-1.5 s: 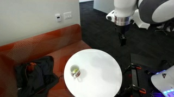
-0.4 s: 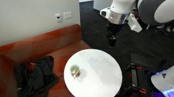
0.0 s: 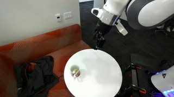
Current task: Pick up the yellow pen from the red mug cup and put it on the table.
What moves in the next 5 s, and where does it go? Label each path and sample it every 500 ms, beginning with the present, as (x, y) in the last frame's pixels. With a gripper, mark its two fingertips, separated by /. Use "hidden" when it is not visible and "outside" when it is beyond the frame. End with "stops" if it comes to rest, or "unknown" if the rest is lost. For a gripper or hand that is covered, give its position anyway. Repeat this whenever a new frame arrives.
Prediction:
gripper: (93, 40)/(95, 49) (83, 43)/(88, 52) (82, 44)/(88, 52) (82, 47)/(89, 54) (82, 48)/(92, 53) (81, 54)/(93, 57) (82, 57)/(94, 59) (81, 57)/(93, 60) (78, 63)/(89, 64) (74, 64)/(84, 66) (73, 65)/(81, 67)

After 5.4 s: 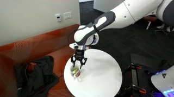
yellow pen: (76, 71) (76, 71) (76, 71) (76, 71) (76, 71) (75, 70) (74, 70) (73, 65) (76, 60) (84, 53) (91, 47)
gripper: (74, 67)/(80, 68) (74, 68)/(79, 69) (73, 69)/(78, 70) (73, 70)/(78, 71) (73, 71)/(77, 72) (73, 71)/(75, 72) (72, 70)/(74, 71) (70, 65)/(72, 66) (73, 59)/(75, 60) (82, 50)/(84, 51) (89, 45)/(91, 46)

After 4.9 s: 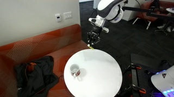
yellow pen: (91, 47) (92, 47) (93, 44) (93, 41) (93, 40) (93, 42) (94, 43) (96, 47) (97, 51) (99, 55) (99, 56)
gripper: (88, 45)/(90, 46) (90, 45)/(92, 46) (90, 43)/(92, 44) (91, 37)/(92, 39) (91, 39)/(92, 41) (92, 40)/(92, 41) (92, 40)/(92, 42) (93, 44)/(93, 45) (95, 50)/(95, 51) (96, 53)/(96, 55) (95, 52)/(95, 56)

